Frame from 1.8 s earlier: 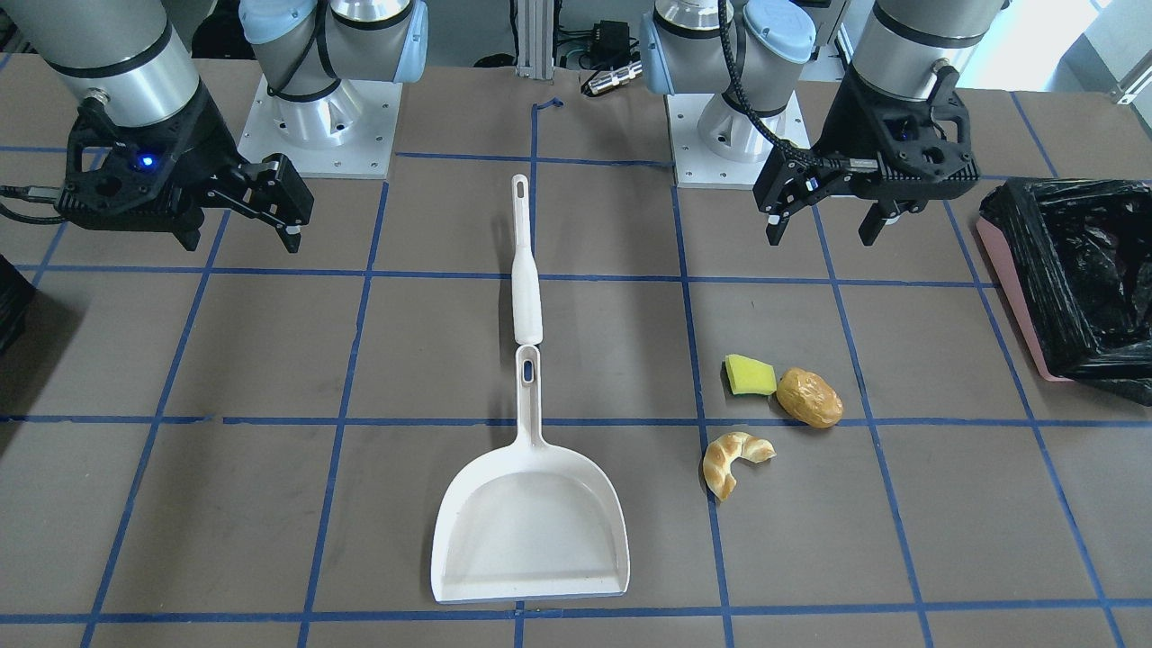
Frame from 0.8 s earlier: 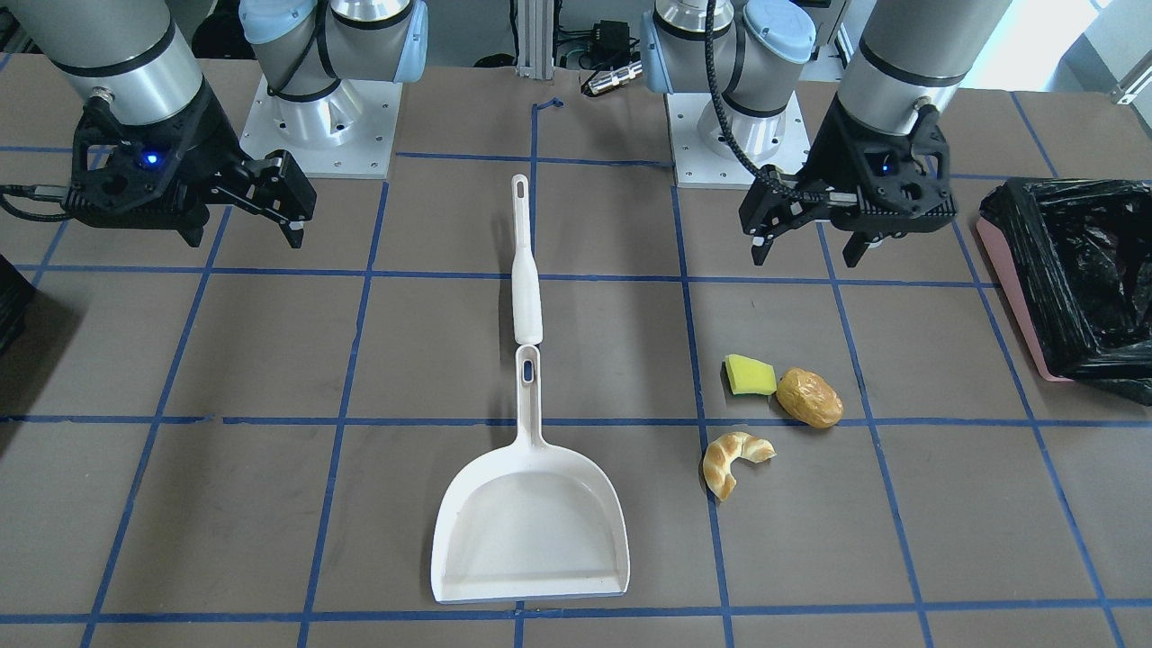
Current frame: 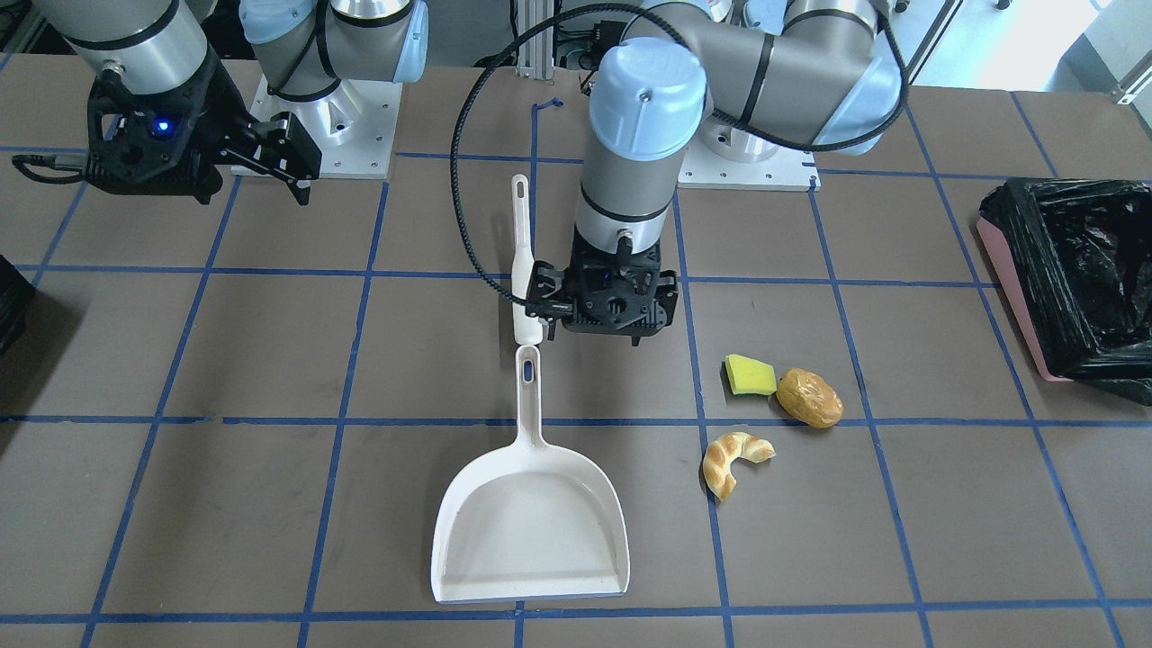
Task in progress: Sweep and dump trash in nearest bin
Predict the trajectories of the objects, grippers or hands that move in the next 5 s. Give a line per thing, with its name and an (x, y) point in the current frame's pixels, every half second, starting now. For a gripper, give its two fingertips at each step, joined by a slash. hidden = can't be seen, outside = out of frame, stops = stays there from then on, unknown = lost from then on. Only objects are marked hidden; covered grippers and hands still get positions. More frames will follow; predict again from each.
white dustpan: (529, 508) (529, 508) (529, 508) (523, 507) (511, 507) (499, 506) (499, 506) (499, 506) (499, 506) (582, 539) (669, 574)
robot's left gripper: (633, 339)/(556, 333) (564, 363)/(493, 357) (555, 379)/(489, 373) (536, 378)/(500, 374) (520, 373)/(497, 370) (517, 375)/(498, 373) (534, 375)/(484, 370) (534, 375)/(481, 370) (520, 375)/(496, 373) (530, 381)/(505, 379) (644, 425)/(617, 423)
robot's right gripper: (300, 202)/(209, 200) (321, 172)/(240, 163) (342, 165)/(271, 159) (390, 166)/(326, 166) (455, 161)/(396, 163) (518, 178)/(462, 181) (539, 192)/(488, 196) (547, 201)/(504, 205) (545, 203)/(508, 206) (541, 208)/(504, 209) (535, 213)/(505, 213)

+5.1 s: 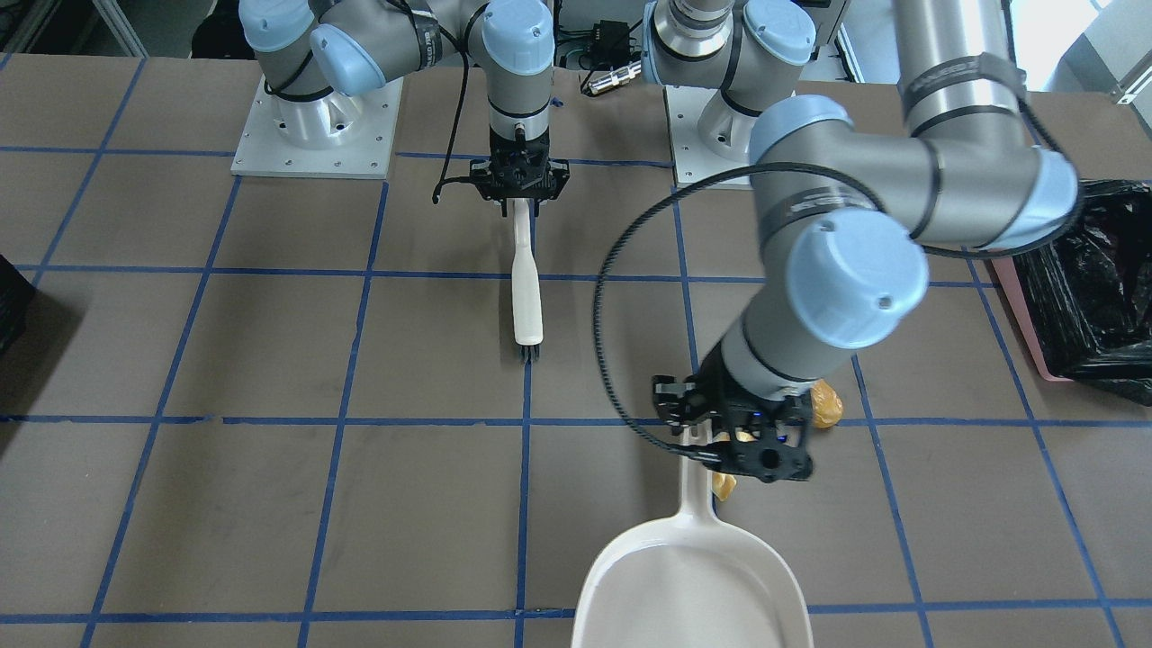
white dustpan: (693, 583) (853, 530) (921, 458) (961, 401) (947, 398) (932, 396) (920, 394) stops
white hand brush: (526, 272) (524, 273) (522, 278) (529, 285) (569, 298) (608, 310) (646, 319) (675, 309) (703, 300) (732, 305) (760, 317)
robot's left gripper: (699, 430)/(671, 427) (896, 391)/(869, 381) (1055, 350)/(1031, 331) (1105, 354)/(1089, 331) (1089, 373)/(1079, 350) (1065, 386)/(1058, 363) (1054, 392)/(1047, 370) stops
robot's right gripper: (534, 214)/(504, 213) (528, 215)/(506, 214) (526, 217)/(510, 217) (525, 224)/(508, 224) (527, 233)/(510, 230) (596, 253)/(579, 247) (690, 266)/(674, 258) (729, 257)/(714, 249) (753, 256)/(739, 247) (757, 254)/(743, 245) (789, 271)/(773, 265)

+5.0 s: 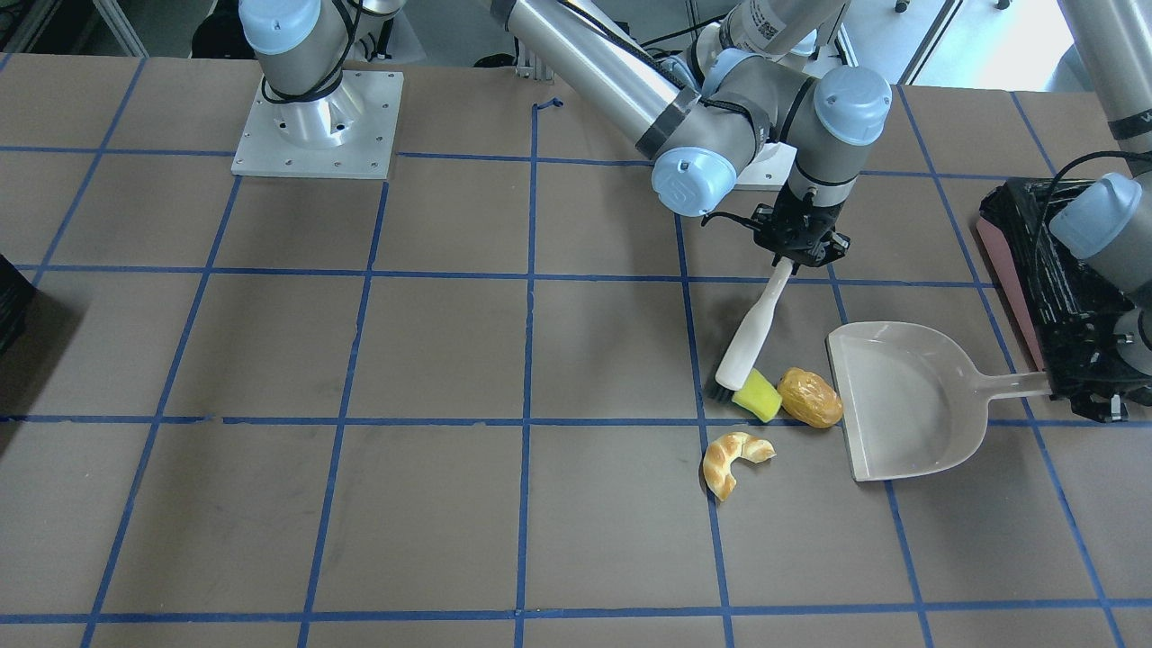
white hand brush: (760, 317) (799, 326) (837, 336) (811, 354) (719, 381) (706, 404) (735, 403) (797, 376) (859, 349) (848, 353) (833, 359)
yellow sponge piece: (756, 394) (824, 403) (891, 412) (924, 416) stops
brown bread roll: (810, 398) (850, 385) (891, 372) (909, 366) stops
curved croissant: (734, 461) (734, 461) (734, 461) (734, 461) (734, 461) (736, 461) (751, 451) (783, 428) (816, 406) (834, 400) (851, 394)
robot's right gripper: (788, 271)/(773, 264) (815, 272)/(798, 272) (830, 263)/(814, 269) (827, 267)/(808, 269) (753, 302)/(734, 297) (726, 332)/(708, 325) (758, 330)/(739, 328) (822, 276)/(804, 281) (839, 266)/(822, 270) (788, 287)/(770, 289) (790, 297)/(772, 298)

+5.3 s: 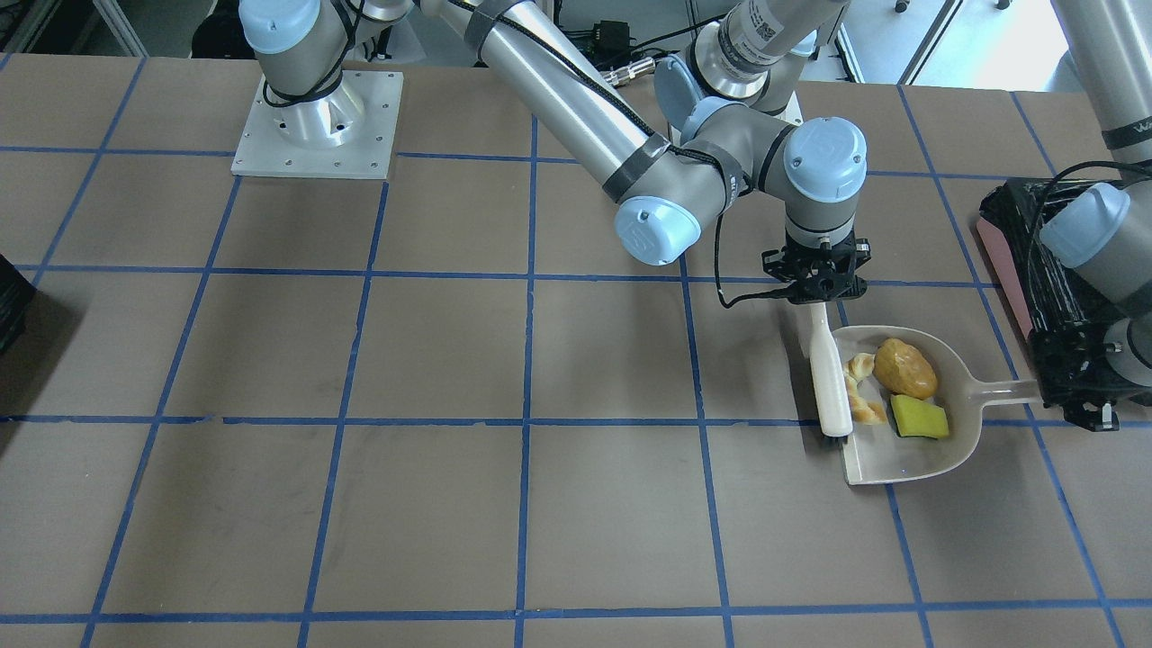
white dustpan: (911, 401) (912, 402) (912, 403) (913, 402) (914, 400) (914, 398) (943, 398) (982, 398) (1041, 355) (1106, 300) (1150, 260)
white hand brush: (824, 362) (757, 391) (690, 421) (630, 417) (577, 379) (524, 341) (517, 319) (527, 302) (529, 295) stops
yellow sponge piece: (920, 418) (925, 420) (930, 422) (933, 422) (934, 421) (936, 420) (966, 418) (1008, 416) hidden hidden hidden
brown bread roll: (905, 369) (912, 370) (918, 372) (922, 372) (922, 370) (922, 368) (947, 365) (982, 361) (1041, 325) (1106, 280) (1150, 248)
curved croissant: (860, 391) (867, 388) (873, 386) (876, 385) (876, 383) (875, 382) (900, 382) (936, 382) (1004, 345) (1081, 298) (1140, 263)
robot's left gripper: (1046, 404)/(1040, 381) (1046, 404)/(1040, 381) (1047, 405)/(1041, 382) (1052, 405)/(1046, 382) (1057, 400)/(1051, 376) (1058, 397)/(1050, 374) (1093, 393)/(1082, 369) (1150, 372)/(1137, 348) outside outside outside
robot's right gripper: (818, 287)/(801, 289) (839, 273)/(821, 275) (757, 308)/(738, 304) (593, 358)/(573, 352) (483, 303)/(463, 301) (515, 242)/(497, 244) (530, 228)/(513, 229) (528, 228)/(511, 229) (528, 226)/(512, 226) (530, 227)/(508, 227) (537, 229)/(502, 229)

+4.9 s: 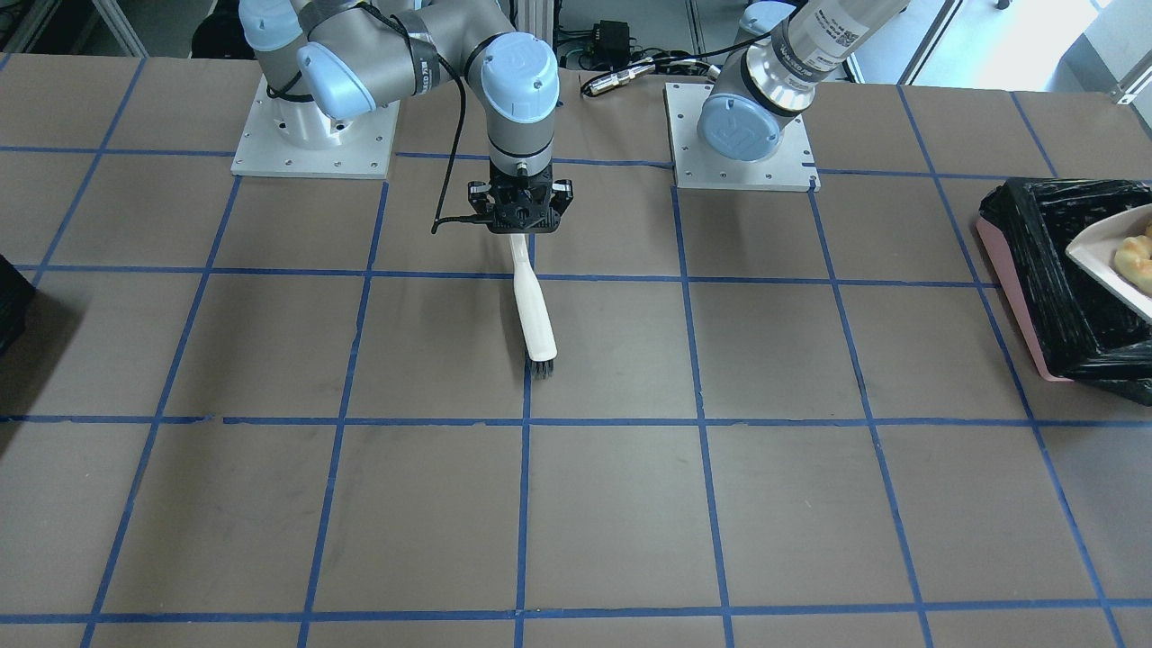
white dustpan: (1150, 261) (1150, 258) (1150, 264) (1150, 269) (1150, 262) (1150, 264) (1150, 268) (1150, 287) (1097, 358) (989, 471) (890, 516)
yellow sponge piece: hidden hidden hidden hidden (1139, 272) (1133, 289) (1126, 311) hidden hidden hidden hidden
brown bread roll: (1150, 248) hidden hidden hidden (1102, 288) (1115, 291) (1131, 295) hidden hidden hidden hidden
robot's left gripper: outside outside outside outside outside outside outside outside outside (1088, 352)/(1056, 333) (953, 365)/(922, 353)
robot's right gripper: (536, 227)/(503, 228) (534, 247)/(489, 246) (488, 235)/(412, 232) (394, 202)/(305, 197) (368, 192)/(276, 194) (362, 189)/(271, 193) stops

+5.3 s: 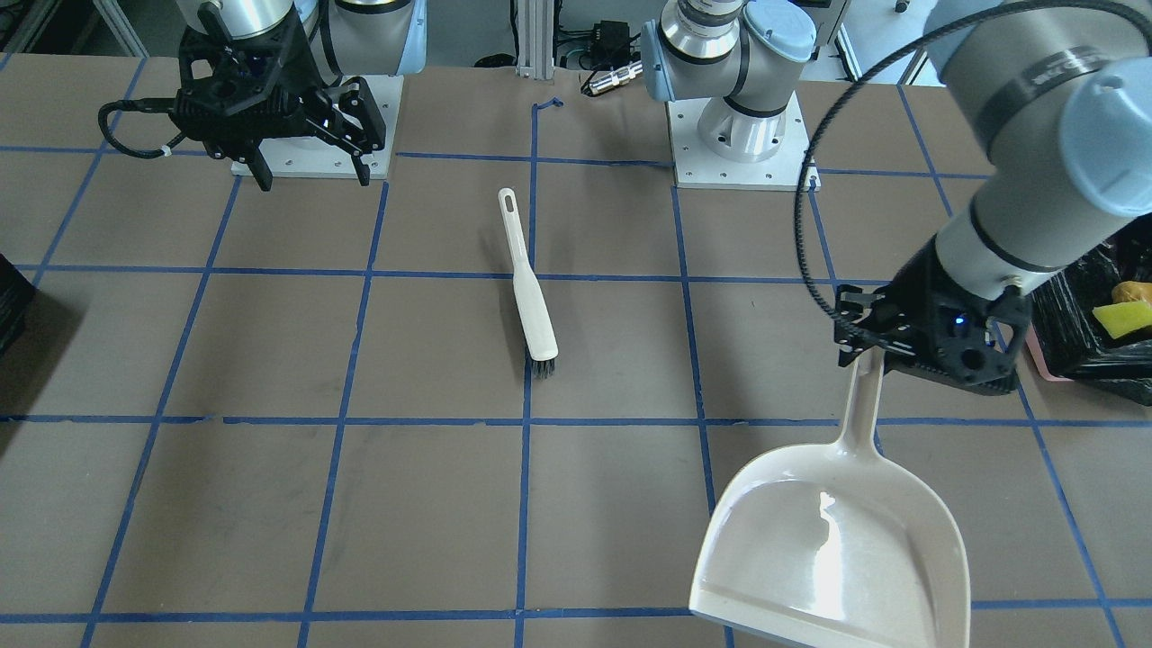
white dustpan: (837, 533) (728, 543) (626, 548) (539, 546) (521, 545) (511, 543) (511, 533) (511, 529) (510, 526) (509, 519) (508, 513)
robot's left gripper: (871, 370)/(841, 361) (738, 374)/(709, 368) (656, 393)/(628, 387) (583, 397)/(556, 392) (552, 403)/(526, 398) (548, 393)/(522, 389) (549, 388)/(524, 384) (549, 388)/(525, 384) (551, 383)/(526, 379) (548, 376)/(523, 371) (557, 368)/(498, 359)

